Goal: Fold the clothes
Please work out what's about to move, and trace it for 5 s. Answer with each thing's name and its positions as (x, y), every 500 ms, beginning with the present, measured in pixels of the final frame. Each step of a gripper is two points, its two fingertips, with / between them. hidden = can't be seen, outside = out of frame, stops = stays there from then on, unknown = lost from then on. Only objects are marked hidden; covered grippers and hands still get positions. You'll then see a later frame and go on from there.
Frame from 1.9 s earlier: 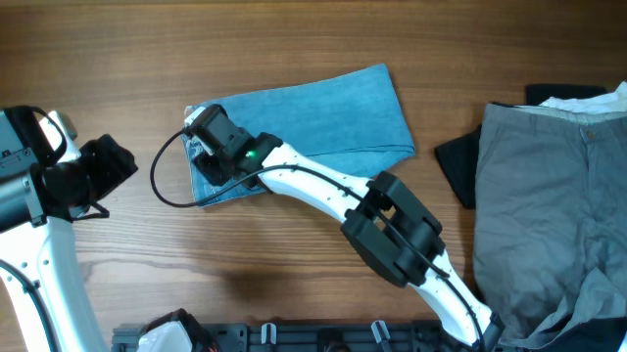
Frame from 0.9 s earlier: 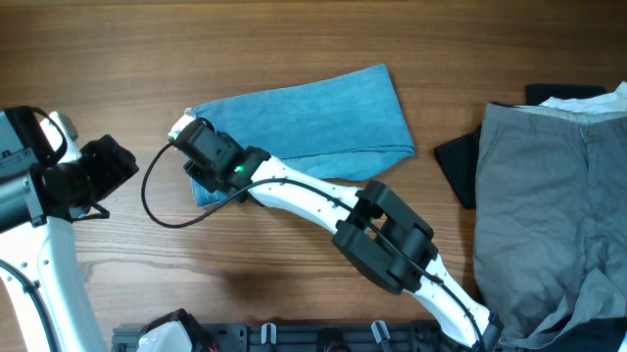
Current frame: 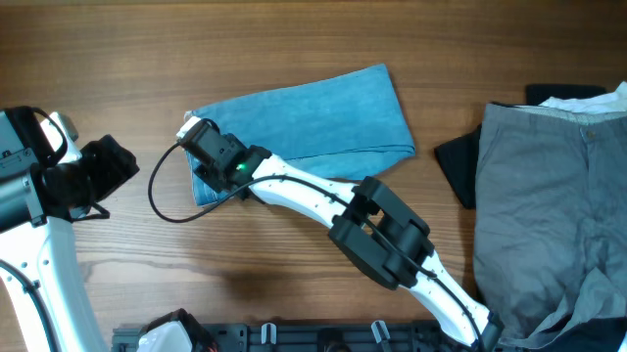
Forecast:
blue denim jeans: (303, 135) (303, 137) (292, 146) (288, 150) (288, 150) (288, 150) (288, 150) (281, 152) (262, 158) (269, 159) (294, 156)
robot's left gripper: (98, 185)/(132, 158) (98, 185)/(132, 158) (97, 186)/(133, 157) (171, 147)/(181, 141) (215, 179)/(227, 174) (191, 170)/(207, 164) (142, 186)/(182, 158) (172, 194)/(199, 178) (160, 195)/(162, 194) (208, 142)/(210, 142) (195, 139)/(197, 139)
robot's right gripper: (213, 158)/(214, 157) (214, 152)/(214, 151) (191, 204)/(214, 172) (345, 104)/(375, 109) (378, 144)/(403, 148) (381, 138)/(408, 140) (362, 138)/(367, 138) (359, 151)/(364, 152) (361, 148)/(363, 149) (354, 141)/(357, 142) (363, 161)/(366, 162)

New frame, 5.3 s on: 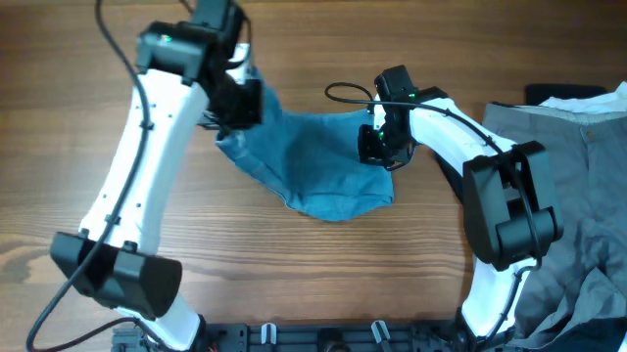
blue denim jeans: (309, 154) (331, 161) (333, 161) (333, 160) (333, 159) (345, 161) (365, 164) (385, 167) (389, 168) (388, 170) (364, 161)
robot's left gripper: (243, 122)/(247, 122) (311, 138)/(320, 139) (335, 121)/(357, 122) (315, 131)/(342, 132) (238, 112)/(271, 106) (264, 128)/(300, 125) (301, 154)/(334, 157) (304, 154)/(331, 157) (328, 146)/(337, 147) (353, 190)/(353, 190) (291, 85)/(308, 82)
robot's right gripper: (363, 161)/(366, 162) (369, 163)/(372, 164) (420, 117)/(429, 120) (404, 119)/(425, 122) (336, 152)/(363, 145) (395, 159)/(396, 159) (402, 181)/(422, 190) (441, 151)/(446, 153) (419, 192)/(419, 192) (418, 193)/(420, 194) (401, 146)/(407, 147)

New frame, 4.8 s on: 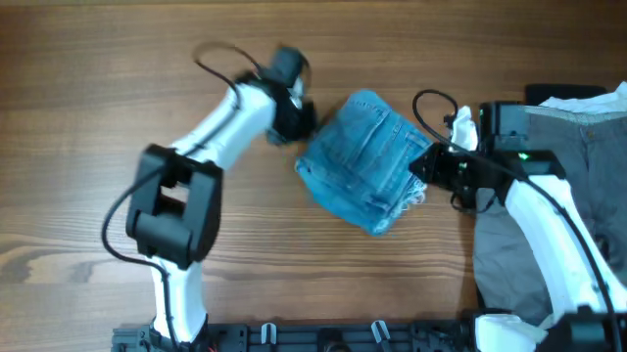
blue denim jeans: (364, 161) (364, 161) (367, 161) (371, 161) (201, 82) (135, 93) (104, 131) (80, 162) stops
robot's left gripper: (310, 137)/(313, 136) (301, 127)/(332, 124) (322, 200)/(359, 181) (353, 182)/(354, 181) (203, 92)/(205, 89) (112, 138)/(127, 105) (41, 151)/(72, 111) (102, 133)/(124, 116) (151, 165)/(214, 177) stops
robot's right gripper: (410, 167)/(416, 169) (395, 163)/(397, 164) (391, 170)/(392, 170) (391, 171)/(392, 172) (394, 151)/(398, 151) (394, 154)/(399, 155) (408, 146)/(418, 146) (413, 140)/(426, 138) (419, 163)/(466, 141) (429, 149)/(464, 155) (443, 156)/(503, 135)

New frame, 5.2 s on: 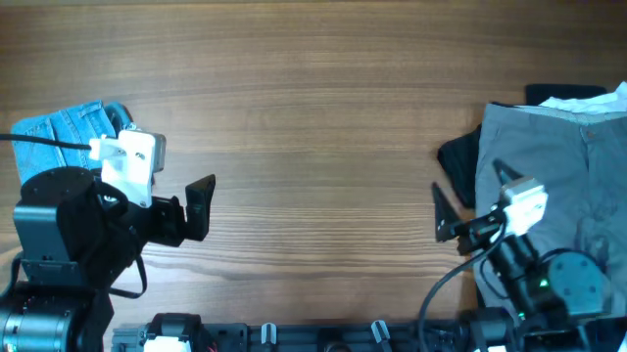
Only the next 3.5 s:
robot's left gripper: (146, 167)/(211, 179) (146, 167)/(210, 179) (146, 167)/(210, 179) (145, 171)/(209, 181) (154, 183)/(210, 186) (174, 186)/(221, 188) stops
robot's right gripper: (433, 184)/(491, 161) (408, 209)/(455, 188) stops

